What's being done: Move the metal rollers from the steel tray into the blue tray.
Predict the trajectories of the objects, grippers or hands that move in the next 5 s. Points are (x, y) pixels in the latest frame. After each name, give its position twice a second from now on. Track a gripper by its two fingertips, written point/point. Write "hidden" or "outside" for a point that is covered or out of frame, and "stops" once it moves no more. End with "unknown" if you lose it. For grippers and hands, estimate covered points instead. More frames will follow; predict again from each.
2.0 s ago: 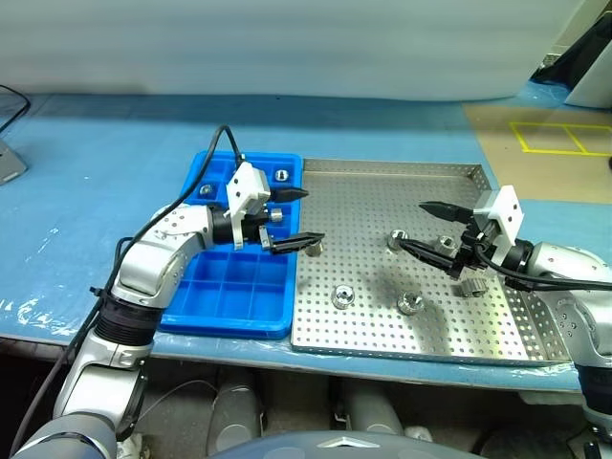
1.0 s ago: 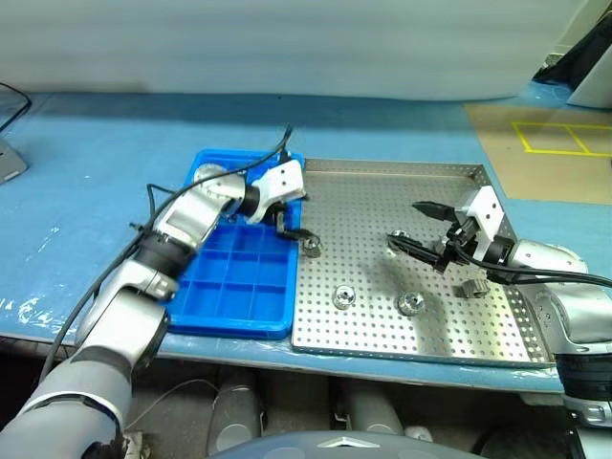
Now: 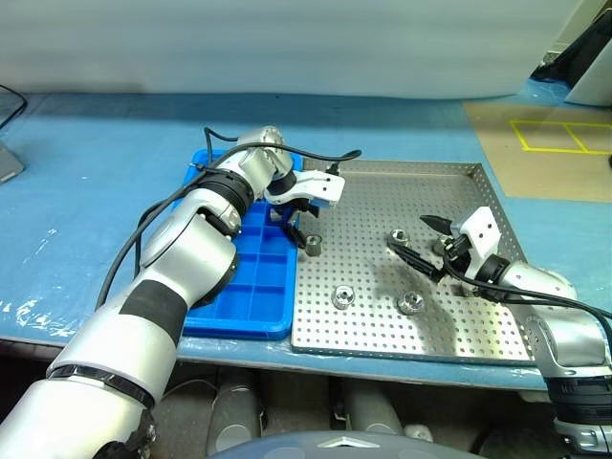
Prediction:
metal roller: (313, 245) (306, 242) (315, 217) (295, 136) hidden hidden hidden hidden (116, 279) (96, 298) (102, 294)
metal roller: (398, 239) (392, 238) (391, 237) (397, 239) (413, 248) (404, 244) (381, 237) (359, 229) (338, 224) hidden (324, 222)
metal roller: (343, 296) (340, 296) (339, 296) (343, 296) (358, 300) (350, 299) (332, 298) (315, 297) (296, 298) (286, 296) (290, 294)
metal roller: (410, 303) (407, 301) (406, 300) (410, 303) (425, 312) (418, 308) (398, 298) (378, 289) (357, 280) (345, 276) (349, 276)
metal roller: (443, 246) (438, 243) (437, 242) (438, 243) hidden hidden hidden hidden (375, 218) (358, 214) (362, 214)
metal roller: (472, 287) (467, 284) (466, 283) (468, 284) hidden hidden hidden hidden (408, 249) (391, 241) (395, 242)
left gripper: (304, 247)/(318, 215) (300, 246)/(314, 224) (312, 223)/(324, 209) (286, 154)/(275, 142) (214, 213)/(207, 200) (220, 235)/(216, 222) (265, 264)/(267, 242) (311, 292)/(319, 262) (335, 300)/(345, 266) (356, 234)/(342, 207) (337, 237)/(324, 209)
right gripper: (387, 244)/(419, 217) (389, 240)/(421, 213) (388, 230)/(421, 204) (335, 160)/(367, 135) (299, 171)/(326, 142) (314, 182)/(342, 155) (376, 213)/(414, 190) (438, 244)/(485, 226) (480, 267)/(533, 252) (478, 266)/(533, 251) (470, 260)/(520, 243)

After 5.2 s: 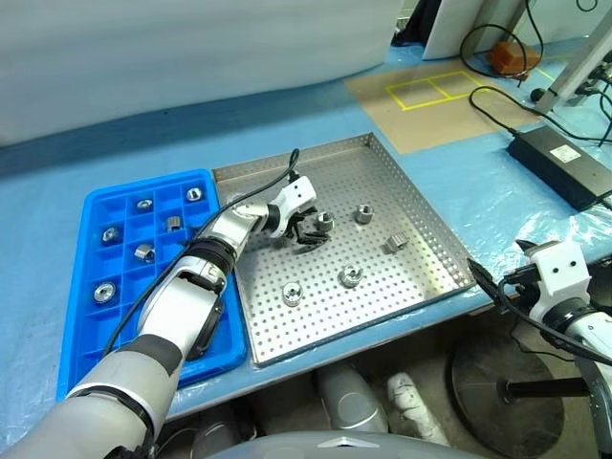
metal roller: (104, 293) (105, 292) (102, 294) hidden hidden (233, 219) hidden hidden hidden hidden (197, 232)
metal roller: (324, 222) (323, 209) (318, 187) (283, 198) (238, 216) (207, 245) hidden hidden hidden hidden hidden
metal roller: (292, 294) (292, 293) (291, 293) (334, 294) (373, 304) (380, 306) (379, 306) (378, 305) (367, 301) (356, 298) (353, 290)
metal roller: (351, 275) (351, 275) (349, 274) (398, 293) hidden hidden hidden (444, 323) (436, 316) (424, 309) (419, 305)
metal roller: (363, 214) (363, 213) (361, 212) hidden (493, 271) (494, 271) (494, 271) (494, 271) hidden hidden hidden
metal roller: (397, 242) (397, 241) (395, 240) hidden (522, 318) (522, 320) (522, 320) (521, 319) hidden hidden (484, 291)
left gripper: (330, 238)/(317, 209) (330, 220)/(316, 200) (327, 195)/(315, 184) (292, 208)/(276, 194) (251, 225)/(229, 213) (218, 253)/(198, 244) (245, 249)/(218, 234) (286, 237)/(251, 214) (322, 267)/(300, 238) (343, 298)/(335, 265) (360, 306)/(359, 277)
right gripper: (467, 258)/(515, 240) (447, 254)/(492, 235) (428, 243)/(471, 222) (321, 220)/(340, 185) (279, 229)/(285, 190) (275, 235)/(277, 198) (286, 232)/(290, 196) (299, 228)/(306, 190) (341, 235)/(355, 200) (373, 242)/(392, 210) (387, 243)/(408, 212)

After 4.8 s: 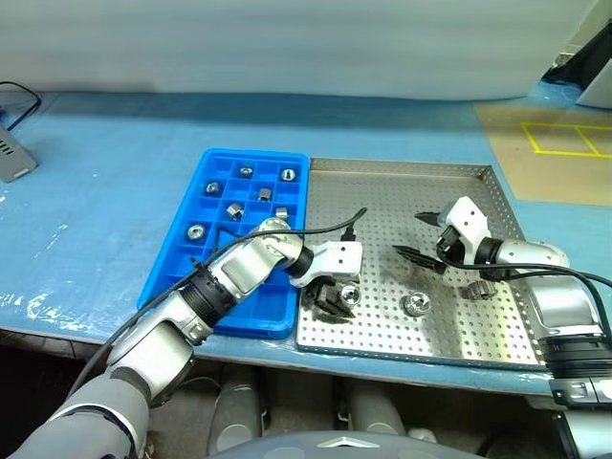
metal roller: (196, 232) (199, 232) hidden (227, 220) (225, 220) hidden hidden hidden (182, 235) hidden hidden
metal roller: hidden hidden (186, 295) hidden hidden (199, 285) hidden hidden hidden (183, 294) (202, 282)
metal roller: (349, 296) (344, 267) (274, 185) (226, 244) (242, 251) hidden hidden hidden hidden (224, 261) (243, 253)
metal roller: (417, 304) (421, 306) (424, 308) (443, 319) (440, 318) (440, 318) (420, 306) (408, 299) (396, 274) (334, 204) (310, 217)
metal roller: hidden hidden hidden hidden hidden hidden hidden (441, 242) (443, 243) (456, 251) (479, 265)
metal roller: (481, 290) (487, 293) (491, 296) hidden hidden (509, 312) hidden hidden hidden (486, 295) (508, 312)
left gripper: (355, 317)/(356, 281) (353, 279)/(346, 258) (284, 189)/(267, 178) (238, 244)/(217, 237) (253, 251)/(235, 242) (285, 238)/(256, 221) (317, 252)/(297, 225) (334, 263)/(319, 230) (321, 257)/(304, 225) (284, 230)/(259, 202) (258, 230)/(229, 205)
right gripper: (392, 246)/(414, 215) (379, 246)/(396, 212) (363, 272)/(367, 232) (345, 263)/(346, 227) (352, 271)/(354, 234) (363, 273)/(370, 237) (388, 296)/(402, 259) (400, 312)/(417, 277) (384, 281)/(393, 261) (323, 211)/(332, 192) (301, 227)/(307, 202)

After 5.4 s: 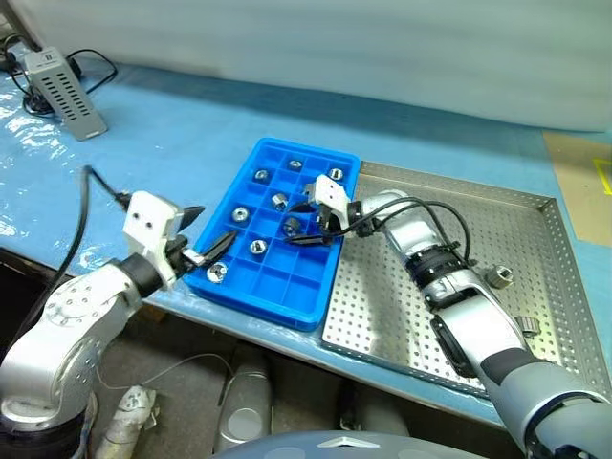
metal roller: (240, 215) (209, 224) (191, 230) (187, 232) (216, 222) (225, 218) hidden (173, 241) (150, 255) (146, 258) (146, 258)
metal roller: (217, 273) hidden hidden hidden (202, 279) (203, 278) hidden hidden (137, 324) stops
metal roller: (258, 248) hidden hidden hidden (243, 251) (244, 251) hidden hidden hidden hidden hidden
metal roller: (292, 227) hidden hidden hidden (274, 230) (275, 230) (270, 231) hidden hidden hidden hidden
metal roller: (498, 276) (465, 256) (446, 246) (405, 212) (303, 228) (270, 273) (258, 288) (227, 301) hidden (206, 315) (206, 316)
metal roller: (526, 326) (493, 300) (474, 286) (470, 283) (502, 308) (511, 317) (503, 315) hidden (429, 258) (424, 254) (422, 253)
left gripper: (237, 230)/(205, 208) (307, 234)/(280, 207) (332, 239)/(310, 210) (314, 240)/(293, 212) (233, 244)/(203, 225) (221, 244)/(189, 225) (282, 244)/(256, 218) (342, 255)/(325, 224) (354, 269)/(342, 234) (346, 268)/(333, 234) (341, 268)/(328, 235)
right gripper: (284, 240)/(288, 209) (369, 210)/(390, 191) (420, 224)/(441, 212) (385, 212)/(401, 201) (288, 239)/(291, 220) (258, 287)/(254, 266) (290, 264)/(300, 235) (396, 258)/(424, 237) (420, 261)/(444, 255) (414, 257)/(444, 247) (401, 255)/(432, 241)

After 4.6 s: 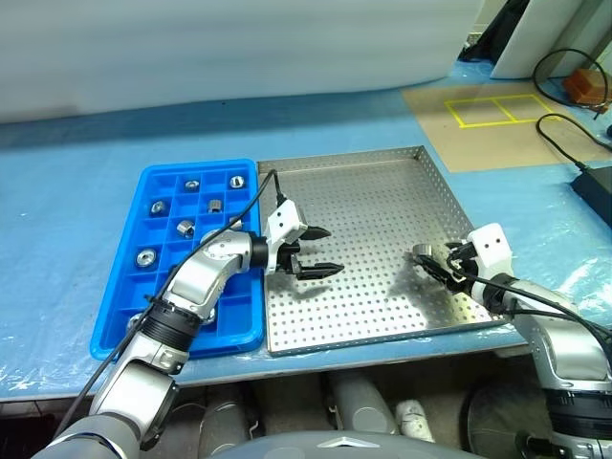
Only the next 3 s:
metal roller: (146, 258) (145, 258) (148, 256) (202, 231) (229, 219) hidden hidden
metal roller: hidden hidden hidden (243, 253) (243, 254) (228, 260) (213, 266)
metal roller: (206, 315) (207, 317) (208, 315) (247, 297) (262, 290) (247, 296) (232, 301)
metal roller: (423, 253) (422, 252) (430, 235) (341, 228) (295, 241) (284, 255) (273, 270)
left gripper: (344, 267)/(331, 233) (340, 269)/(327, 235) (328, 260)/(315, 229) (262, 250)/(237, 227) (246, 241)/(216, 221) (279, 232)/(251, 208) (312, 223)/(287, 195)
right gripper: (413, 256)/(445, 245) (398, 254)/(428, 240) (402, 231)/(417, 227) (316, 235)/(321, 222) (293, 242)/(297, 224) (327, 230)/(344, 211) (361, 218)/(390, 197)

